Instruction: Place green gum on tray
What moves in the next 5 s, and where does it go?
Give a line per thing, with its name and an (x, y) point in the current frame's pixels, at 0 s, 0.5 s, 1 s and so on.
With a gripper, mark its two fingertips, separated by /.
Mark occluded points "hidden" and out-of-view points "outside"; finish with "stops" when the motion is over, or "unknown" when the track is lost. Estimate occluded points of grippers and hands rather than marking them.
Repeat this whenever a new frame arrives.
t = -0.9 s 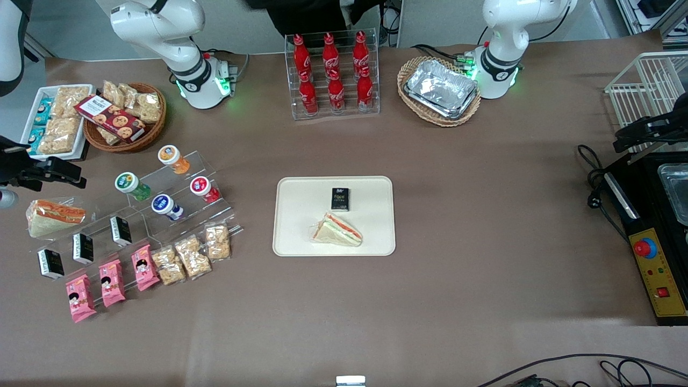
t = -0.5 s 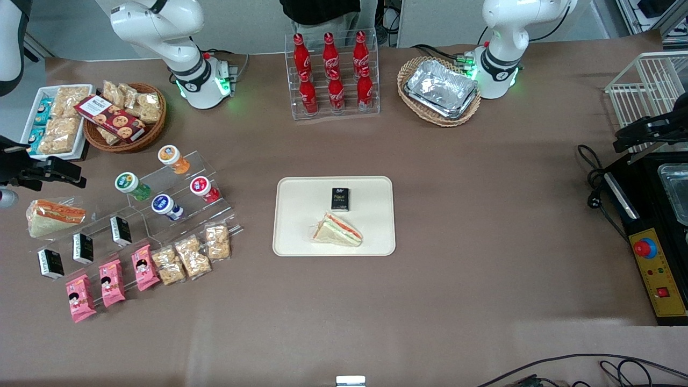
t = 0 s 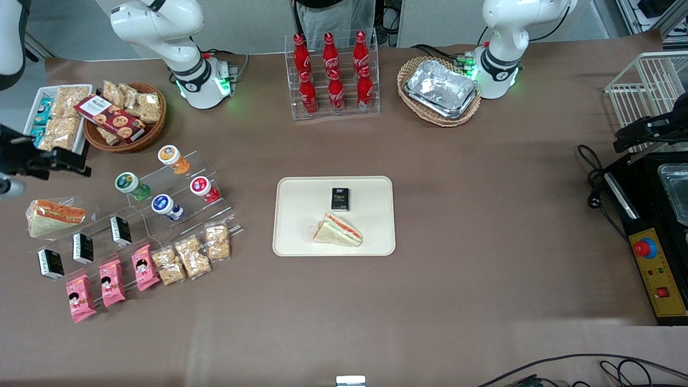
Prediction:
green gum bottle: (132, 186) (132, 186) (132, 186) (132, 186) (132, 186) (132, 186) (132, 186) (132, 186) (129, 184) (158, 166) (208, 157)
gripper: (52, 177)/(89, 174) (80, 146)/(114, 141) (79, 150)/(114, 145) (94, 162)/(127, 157) (108, 175)/(139, 172) (108, 181)/(139, 178) (111, 187)/(141, 184) (116, 190)/(140, 188) (119, 189)/(138, 188) (108, 161)/(131, 159) (196, 150)/(218, 150)

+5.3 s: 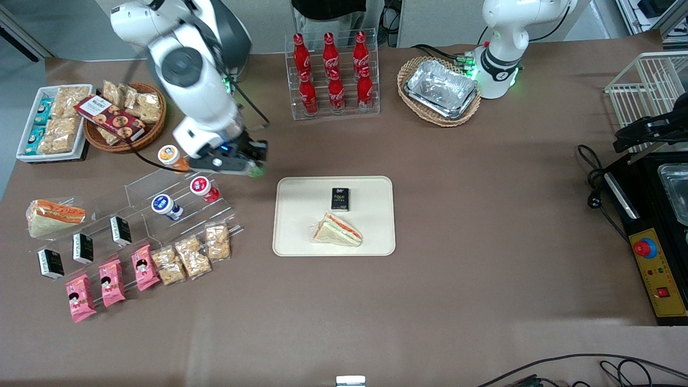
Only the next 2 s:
green gum bottle: (253, 167) (285, 187) hidden hidden (295, 193)
gripper: (238, 162)/(258, 162) (277, 185)/(295, 187) (288, 195)/(305, 198) (278, 196)/(305, 202) (225, 187)/(258, 191)

